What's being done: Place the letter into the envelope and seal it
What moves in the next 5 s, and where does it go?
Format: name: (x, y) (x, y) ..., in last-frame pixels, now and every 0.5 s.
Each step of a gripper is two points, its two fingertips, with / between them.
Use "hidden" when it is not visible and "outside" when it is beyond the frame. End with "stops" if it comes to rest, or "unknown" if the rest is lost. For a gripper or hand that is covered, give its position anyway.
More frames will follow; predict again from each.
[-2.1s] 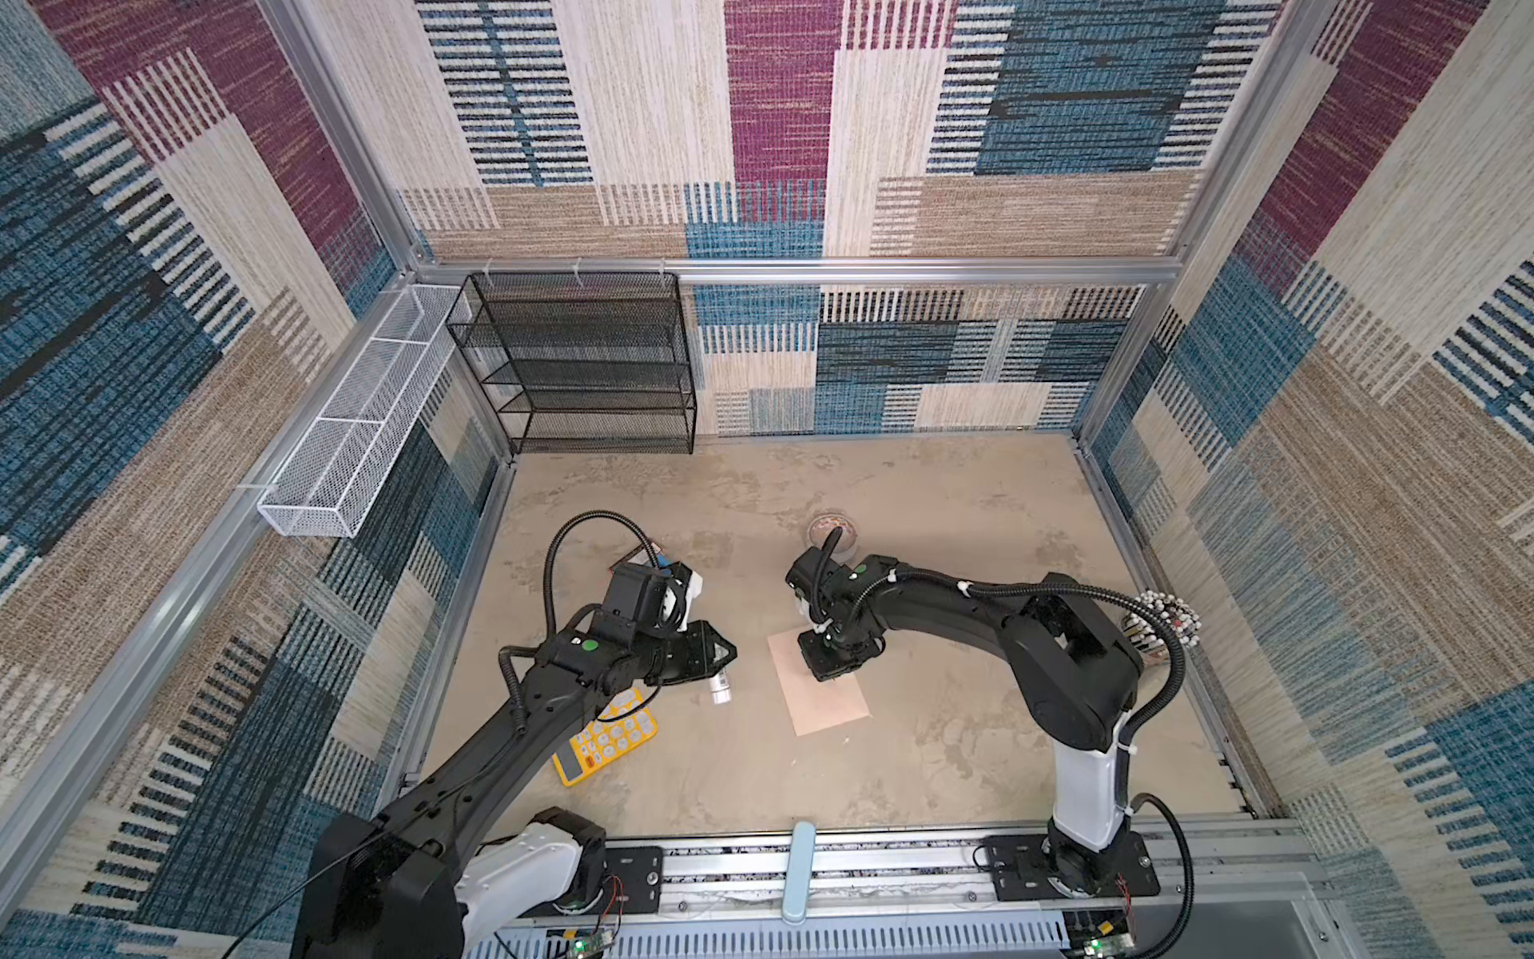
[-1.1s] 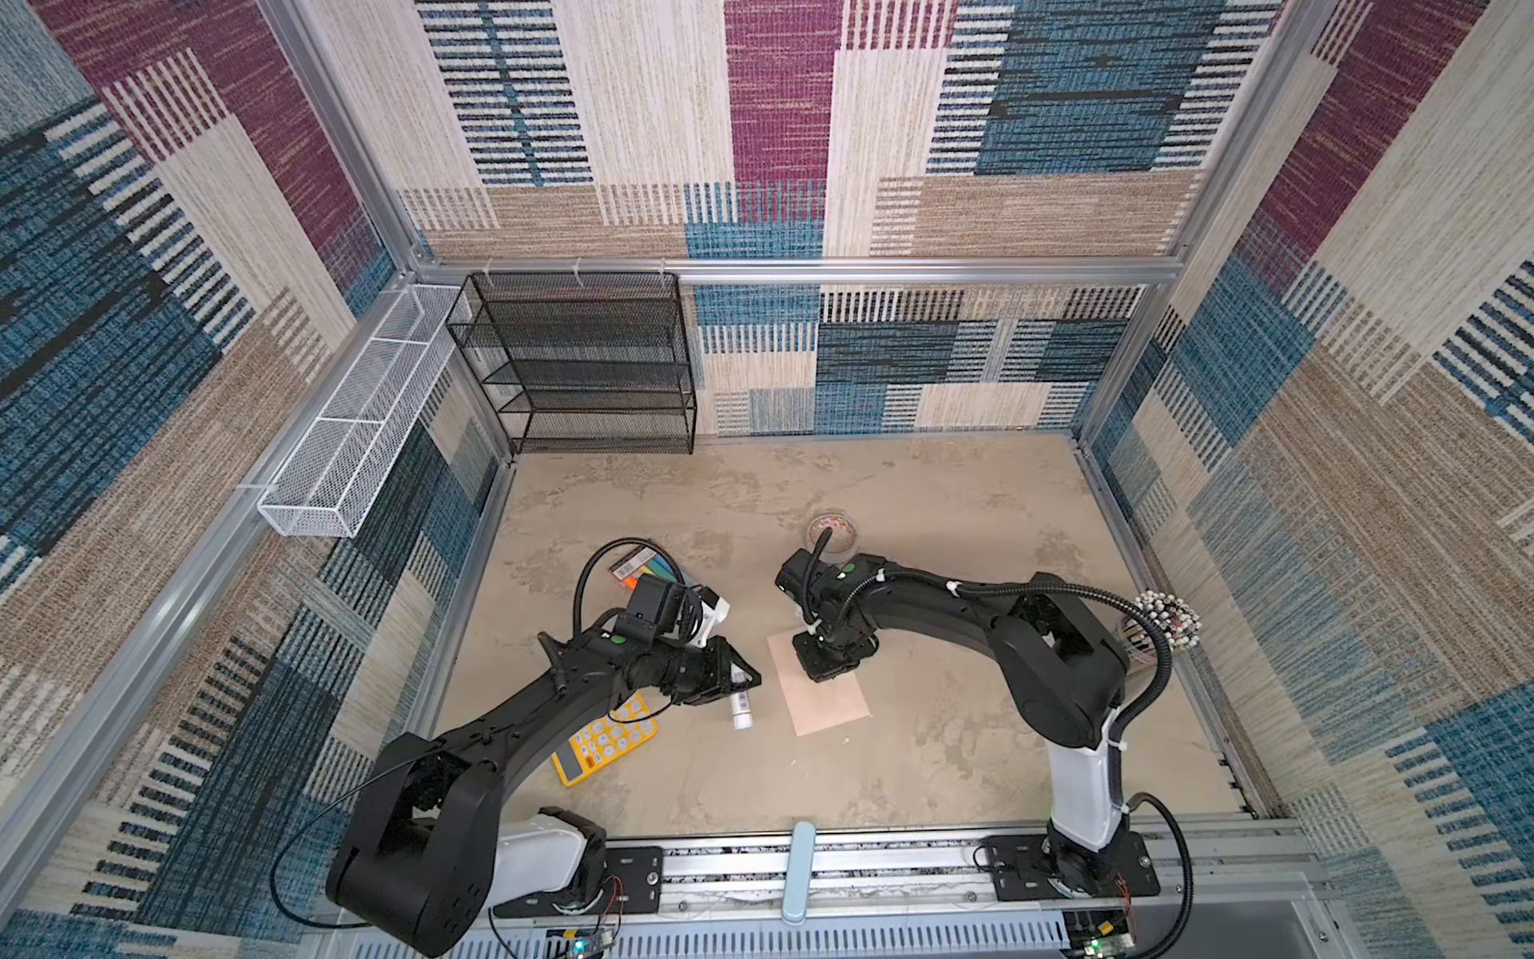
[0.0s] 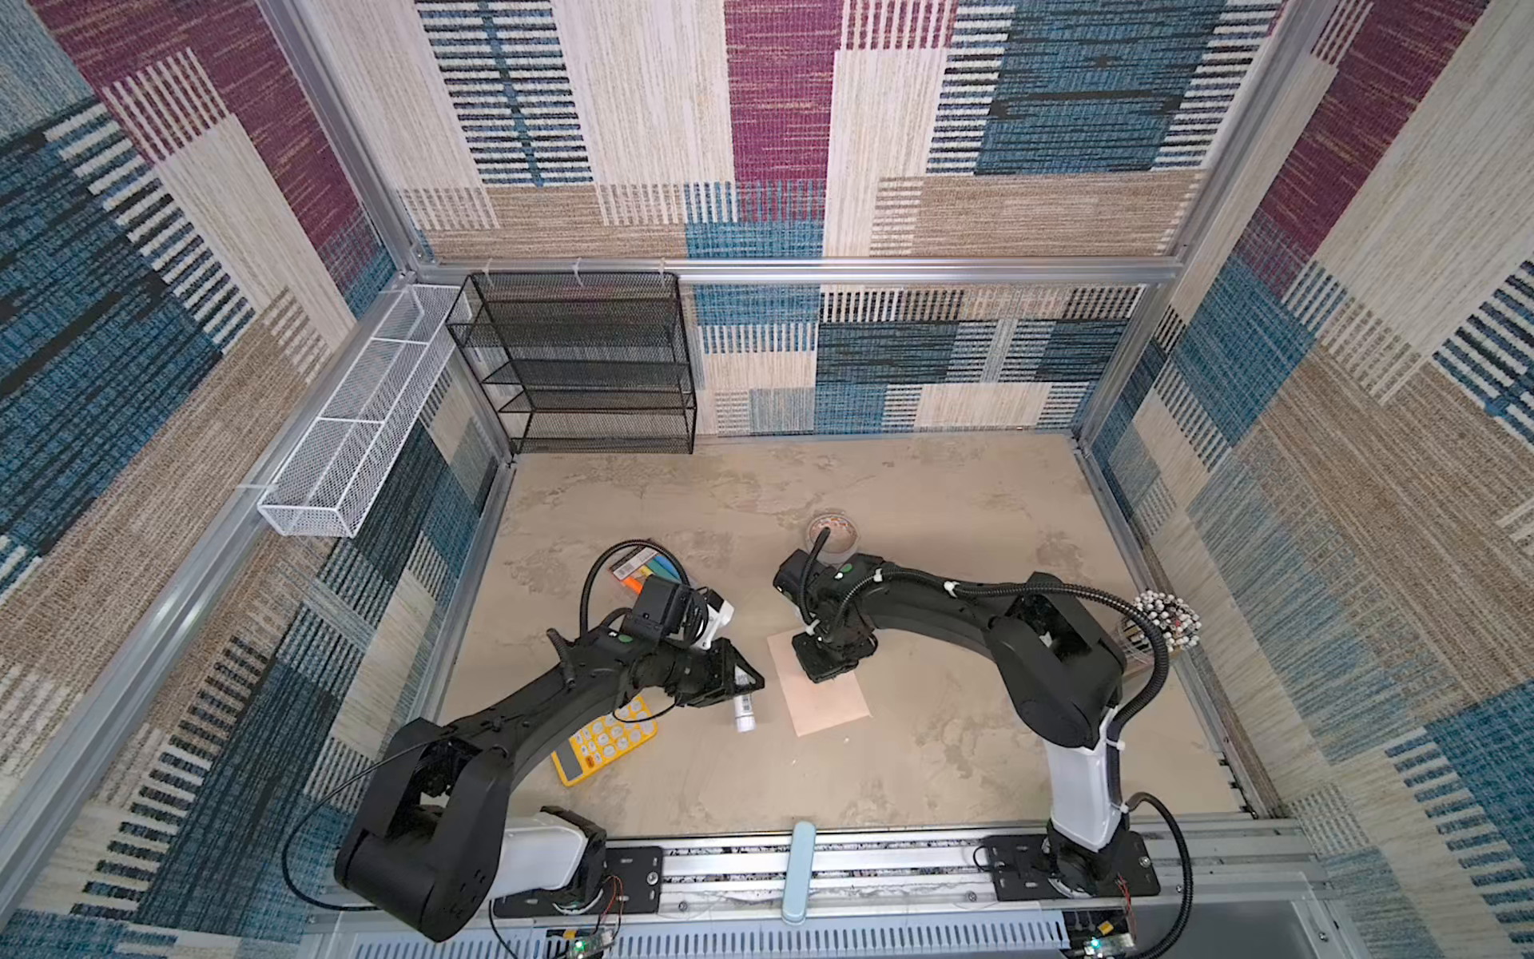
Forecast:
white glue stick: (743, 705) (743, 705) (743, 707) (743, 707) (743, 707) (743, 706) (745, 691) (752, 644) (761, 581) (795, 563) (808, 566)
robot's left gripper: (752, 689)/(763, 685) (753, 689)/(763, 684) (754, 690)/(764, 685) (754, 690)/(764, 686) (754, 690)/(764, 686) (754, 690)/(764, 686) (755, 679)/(766, 675) (758, 623)/(768, 621) (768, 559)/(778, 559) (815, 540)/(822, 546) (836, 554)/(841, 561)
robot's right gripper: (822, 684)/(828, 681) (819, 685)/(828, 681) (818, 685)/(828, 681) (818, 685)/(828, 681) (813, 686)/(828, 680) (802, 682)/(826, 673) (802, 637)/(833, 627) (837, 591)/(867, 577) (843, 619)/(863, 591) (819, 635)/(827, 604) (802, 606)/(807, 582)

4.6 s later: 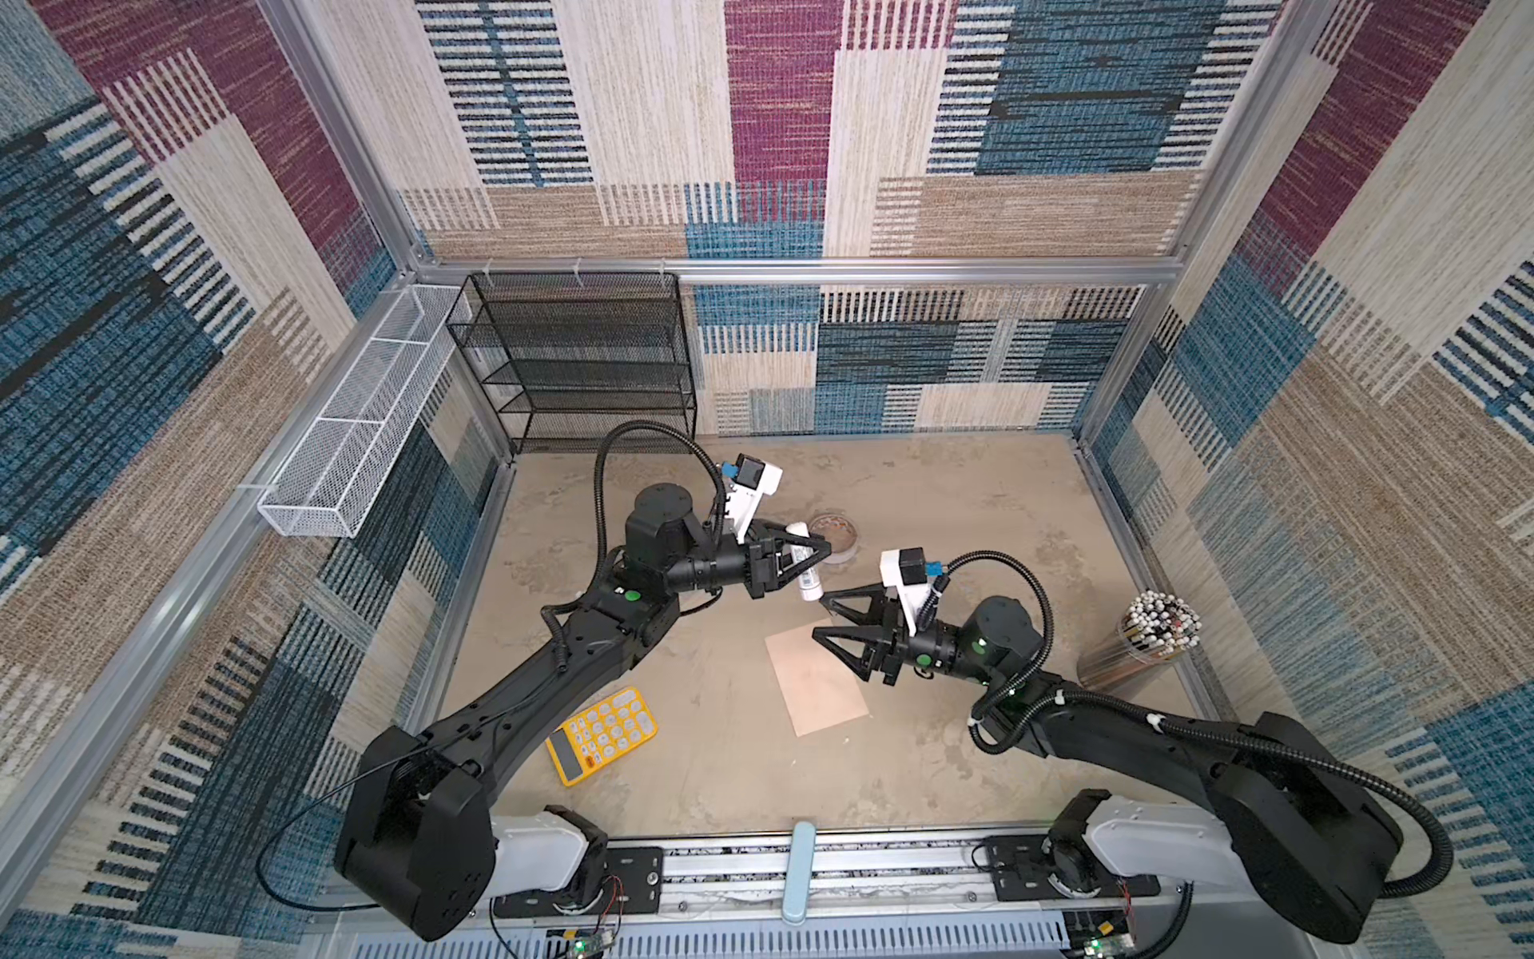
robot's left gripper: (823, 543)/(829, 549) (836, 554)/(841, 561) (832, 553)/(843, 570) (826, 549)/(835, 562) (830, 553)/(834, 559) (823, 553)/(830, 560) (826, 558)/(831, 566) (825, 557)/(831, 564) (821, 549)/(832, 555) (817, 554)/(829, 559) (786, 532)/(796, 538)
robot's right gripper: (815, 631)/(822, 599) (802, 602)/(806, 584) (806, 599)/(808, 588) (808, 596)/(810, 585) (811, 607)/(817, 581) (811, 622)/(817, 594) (811, 609)/(815, 595) (811, 605)/(815, 594) (806, 596)/(816, 586) (803, 597)/(820, 586) (823, 611)/(846, 582)

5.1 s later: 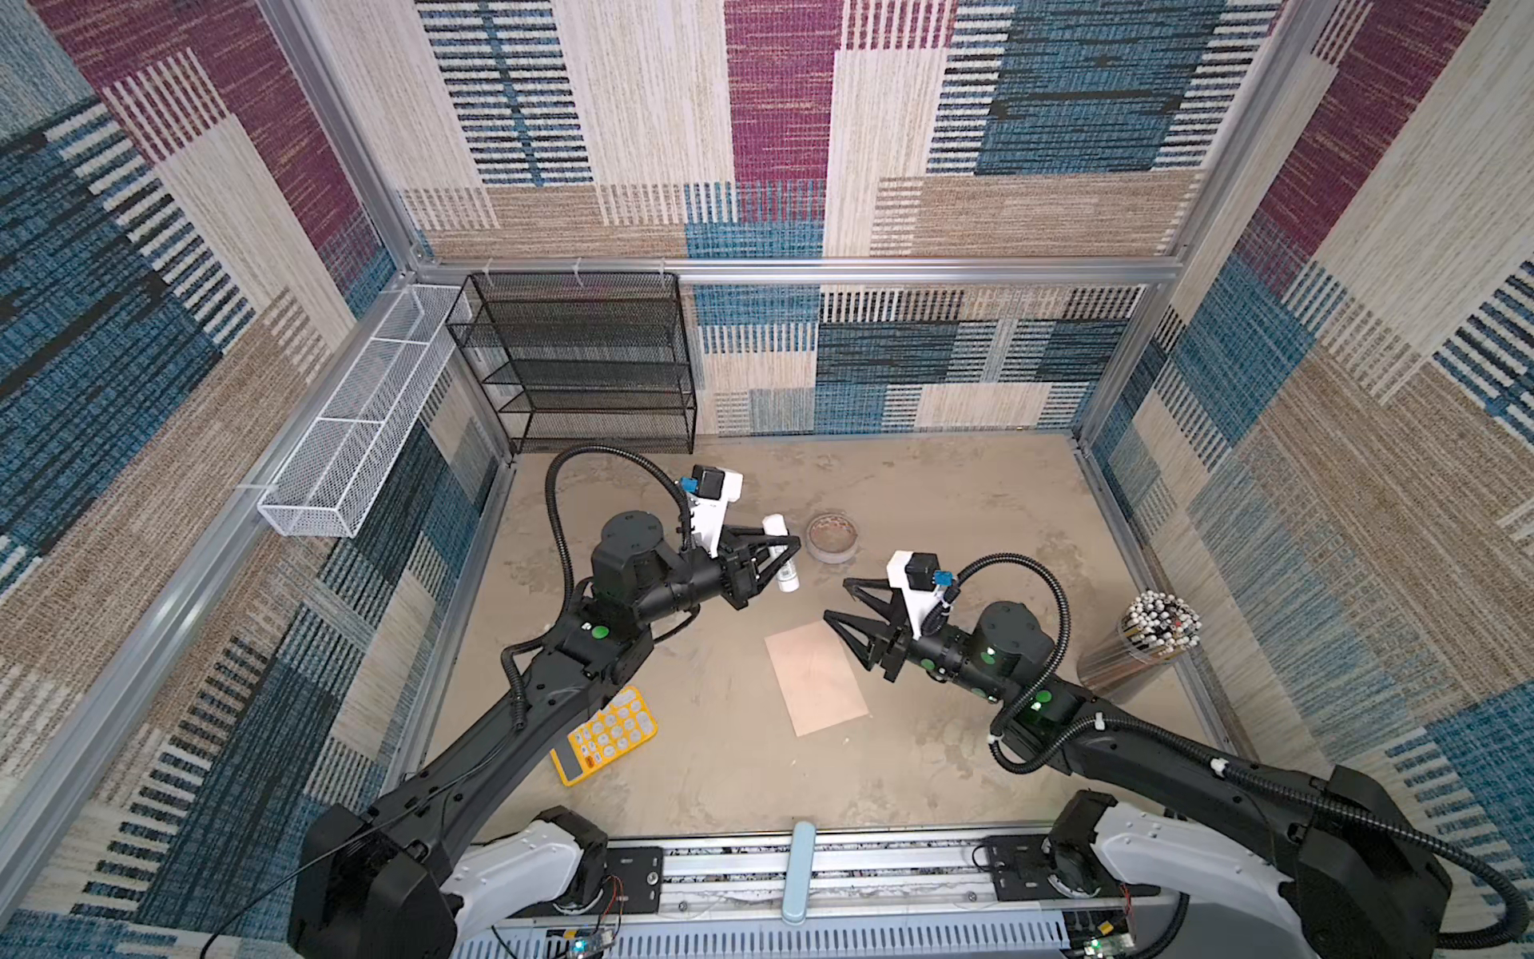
white glue stick: (781, 554) (796, 578) (800, 579) (804, 579) (808, 576) (810, 574) (789, 561) (784, 562) (793, 573) stops
robot's left gripper: (789, 536)/(798, 542) (808, 561)/(813, 570) (814, 564)/(818, 572) (819, 564)/(824, 573) (816, 556)/(825, 565) (817, 553)/(828, 561) (795, 549)/(807, 555) (774, 532)/(785, 538) (810, 560)/(816, 570) stops
robot's right gripper: (825, 614)/(844, 585) (811, 630)/(812, 598) (803, 627)/(801, 603) (800, 619)/(799, 606) (801, 610)/(805, 599) (800, 602)/(812, 592) (793, 601)/(822, 578) (818, 600)/(837, 572) (804, 630)/(806, 600) (797, 625)/(796, 603) (797, 620)/(796, 608)

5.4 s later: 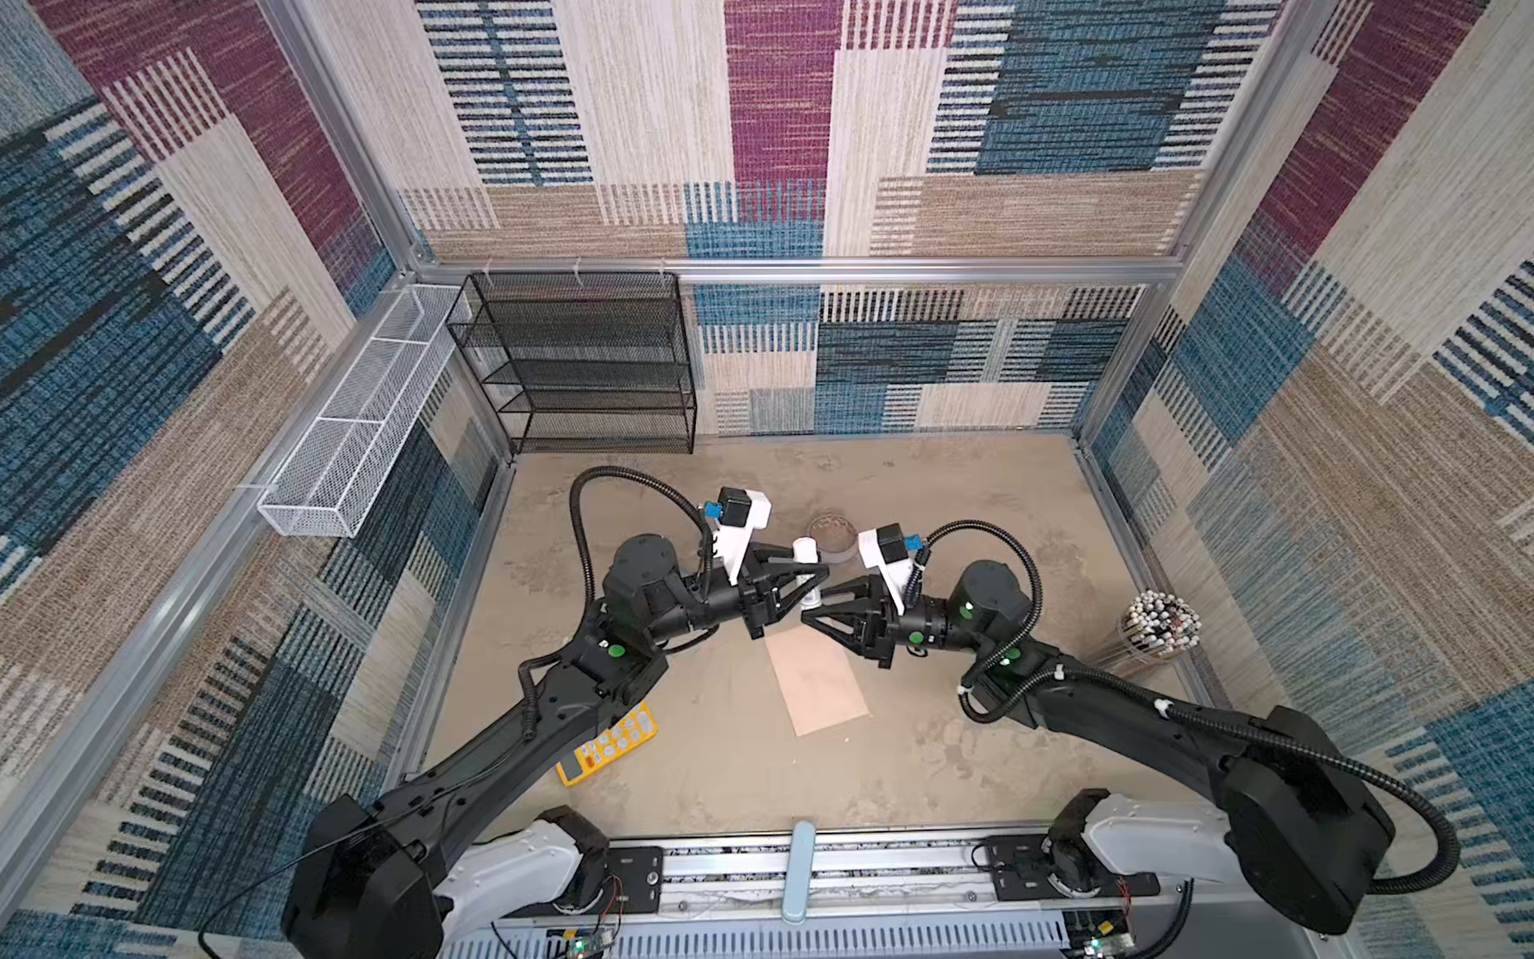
white glue stick: (808, 578) (815, 571) (806, 562) (778, 544) (781, 551) (797, 571) (801, 573) (803, 573) (805, 571) stops
robot's left gripper: (819, 560)/(826, 571) (823, 553)/(834, 562) (824, 543)/(836, 551) (775, 516)/(788, 522) (799, 536)/(806, 544) (808, 551)/(813, 561) (813, 555)/(818, 564) (816, 554)/(821, 564) (811, 547)/(820, 556) (814, 550)/(827, 556) (801, 540)/(815, 546)
robot's right gripper: (802, 612)/(803, 601) (803, 601)/(813, 591) (808, 591)/(822, 581) (823, 577)/(852, 554) (816, 607)/(828, 578) (809, 623)/(809, 595) (802, 614)/(801, 596) (802, 608)/(801, 596) (799, 601)/(805, 590) (797, 597)/(810, 587) (798, 596)/(823, 580)

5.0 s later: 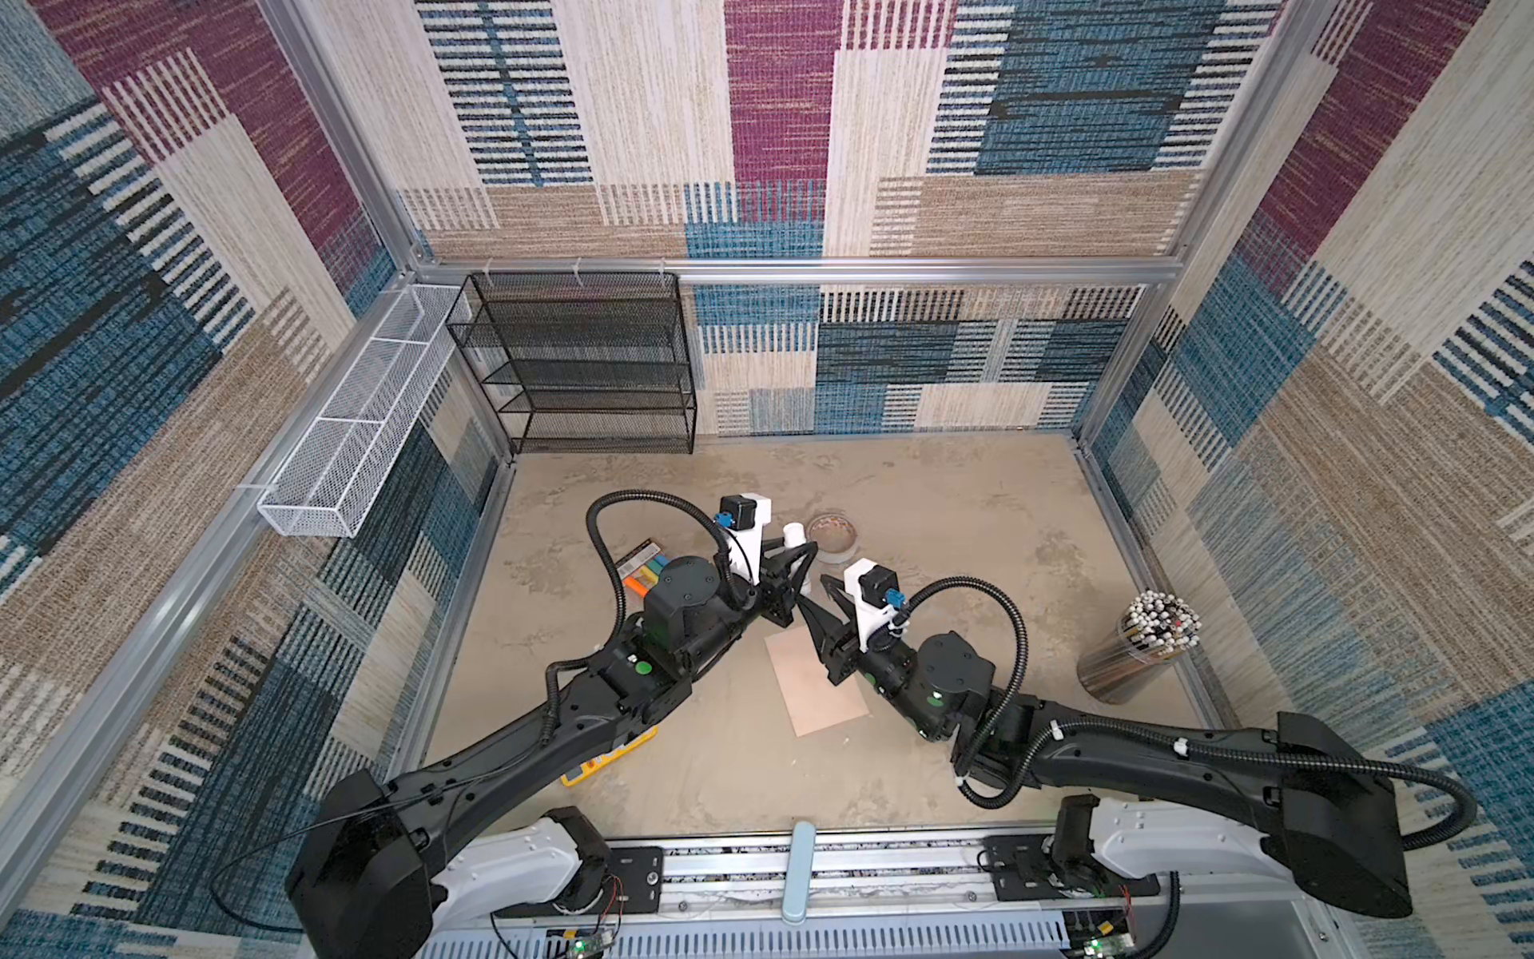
robot's left gripper: (801, 540)/(815, 546) (777, 523)/(789, 528) (822, 548)/(828, 557) (830, 557)/(834, 567) (832, 557)/(837, 567) (829, 552)/(838, 561) (827, 543)/(839, 551) (806, 538)/(818, 545) (789, 533)/(799, 540) (819, 551)/(824, 560) (822, 553)/(826, 563)
robot's right gripper: (798, 596)/(823, 580) (837, 595)/(861, 571) (816, 618)/(821, 587) (811, 616)/(812, 597) (812, 611)/(812, 598) (810, 605)/(815, 593) (801, 590)/(815, 581) (793, 603)/(822, 580) (823, 596)/(840, 570) (805, 622)/(806, 597) (800, 613)/(800, 600)

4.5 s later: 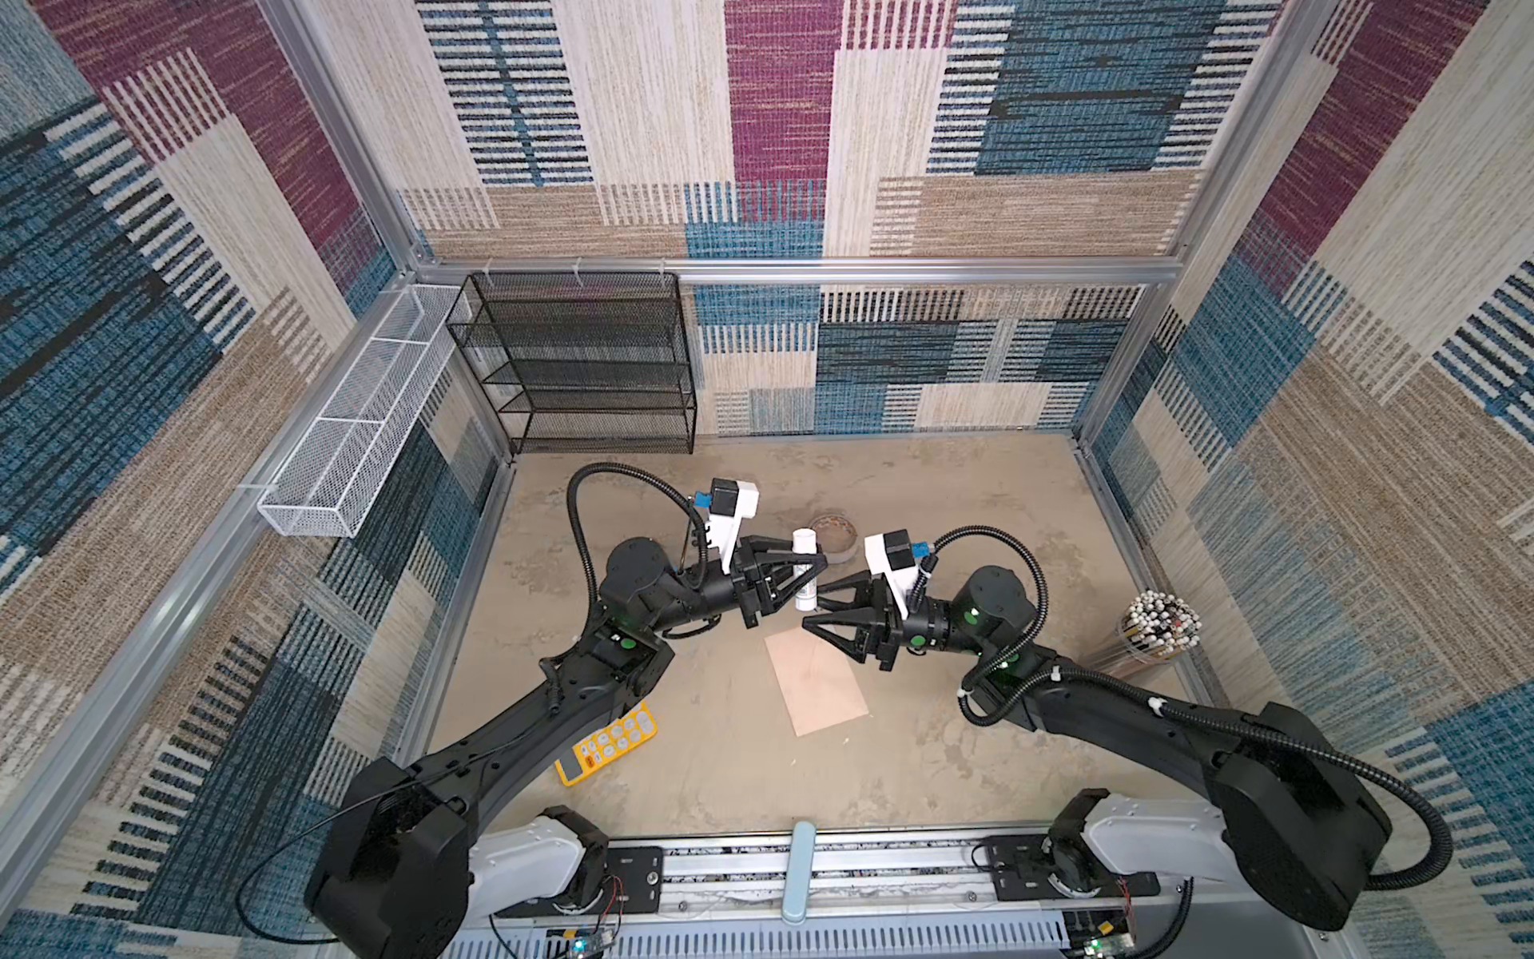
robot's left gripper: (820, 551)/(825, 561) (822, 554)/(826, 563) (825, 557)/(832, 568) (826, 556)/(835, 567) (815, 551)/(826, 560) (796, 550)/(808, 558) (789, 539)/(801, 548) (828, 560)/(835, 570) (832, 562)/(838, 573) (827, 561)/(834, 572) (821, 551)/(831, 561)
robot's right gripper: (804, 621)/(805, 596) (800, 614)/(800, 600) (803, 612)/(804, 599) (802, 609)/(809, 598) (789, 600)/(801, 590) (784, 597)/(808, 581) (827, 588)/(848, 566) (811, 628)/(816, 596) (807, 624)/(808, 603) (802, 614)/(803, 600) (797, 605)/(806, 594)

